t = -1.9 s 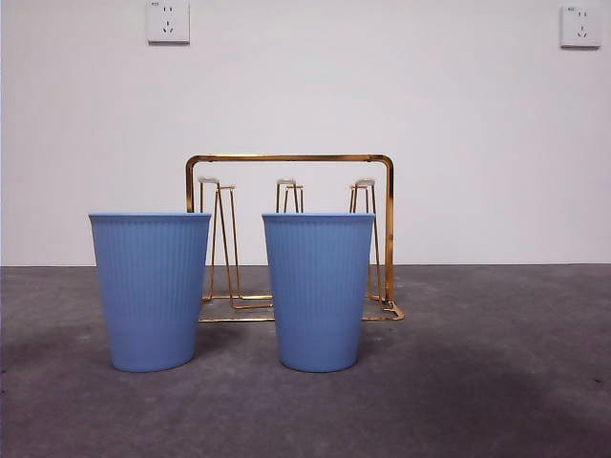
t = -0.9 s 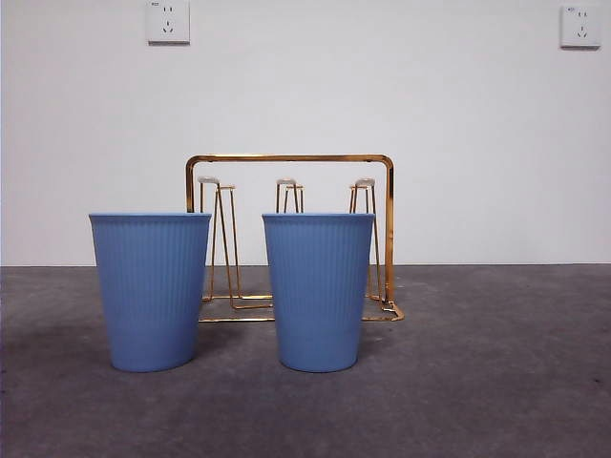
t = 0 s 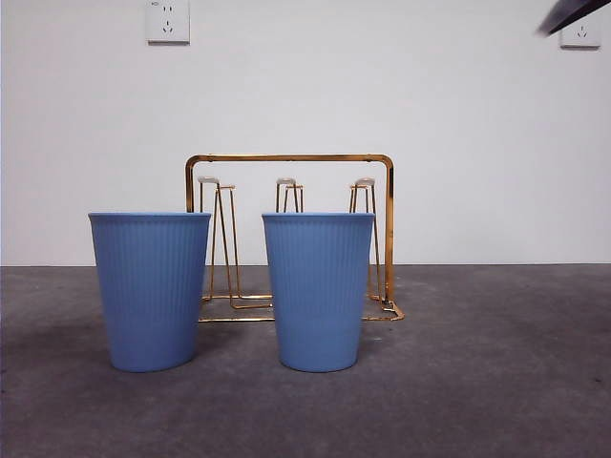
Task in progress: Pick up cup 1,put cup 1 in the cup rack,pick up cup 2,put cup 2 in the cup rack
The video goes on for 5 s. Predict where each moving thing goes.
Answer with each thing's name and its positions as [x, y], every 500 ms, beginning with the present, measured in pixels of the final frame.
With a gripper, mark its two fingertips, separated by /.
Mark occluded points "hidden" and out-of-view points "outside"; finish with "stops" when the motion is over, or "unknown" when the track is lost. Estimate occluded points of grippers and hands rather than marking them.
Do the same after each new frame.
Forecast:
blue ribbed cup: [318, 288] [318, 288] [319, 287] [341, 109] hidden hidden hidden hidden hidden hidden hidden
right gripper: [506, 0]/[539, 33] [327, 175]/[400, 192] [343, 267]/[385, 279] [372, 101]/[382, 105] outside outside outside outside outside outside outside

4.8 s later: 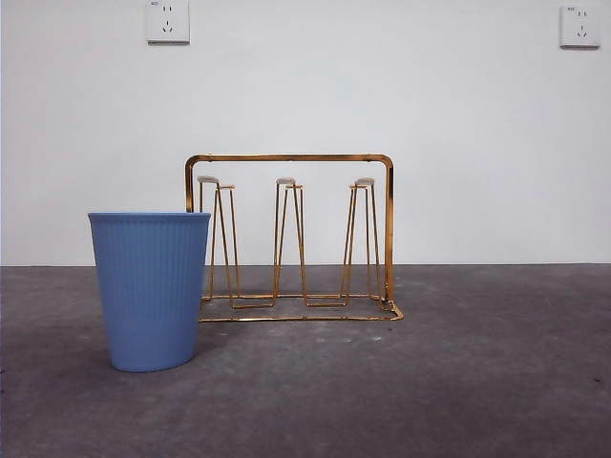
blue ribbed cup: hidden hidden hidden hidden [393, 34] [381, 58] [364, 97] [369, 132] [370, 166] [369, 201] [365, 222]
left gripper: outside outside outside outside [351, 17]/[420, 4] [347, 45]/[421, 39] [332, 89]/[399, 85] [338, 122]/[404, 120] [340, 155]/[406, 155] [338, 188]/[404, 189] [335, 207]/[400, 211]

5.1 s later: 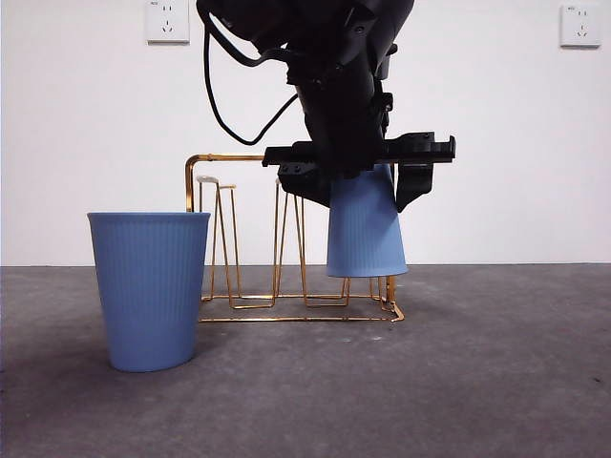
left gripper: [334, 209]/[399, 213] [330, 220]/[395, 222] [332, 224]/[403, 223] [330, 244]/[412, 245] [330, 237]/[415, 234] [319, 242]/[413, 232] [330, 127]/[432, 92] outside outside outside outside
right gripper: outside outside outside outside outside outside outside outside [234, 77]/[280, 107] [166, 193]/[215, 211] [191, 254]/[213, 263]

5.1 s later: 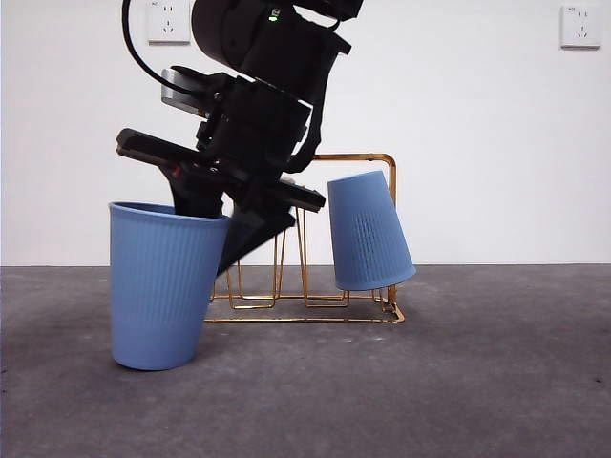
blue ribbed cup: [163, 282] [172, 169] hidden hidden hidden hidden hidden hidden hidden hidden hidden
right gripper: [199, 271]/[212, 279] [210, 167]/[221, 171] outside outside outside outside outside outside outside outside outside

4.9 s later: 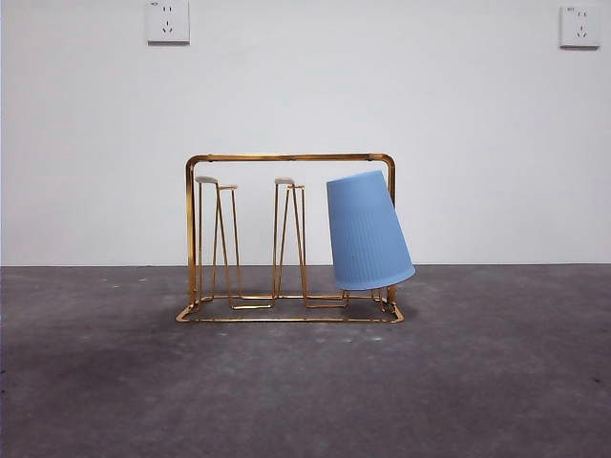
blue ribbed cup: hidden [186, 19] [196, 61] [207, 109] [205, 141] [209, 172] [199, 216] [203, 232] stops
left gripper: outside [153, 6]/[235, 9] [166, 54]/[244, 60] [179, 104]/[253, 111] [179, 136]/[250, 144] [183, 168]/[253, 174] [174, 211]/[245, 216] [176, 227]/[247, 232] [172, 237]/[244, 243] [146, 270]/[231, 269] [111, 180]/[200, 165]

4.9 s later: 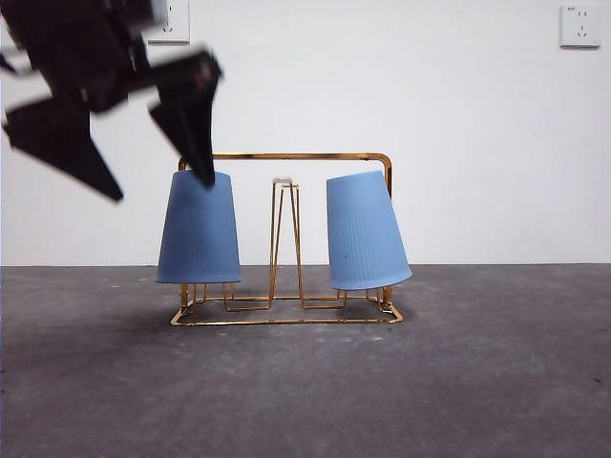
left gripper: [120, 200]/[210, 188] [49, 37]/[132, 0] outside outside outside outside outside outside outside outside outside

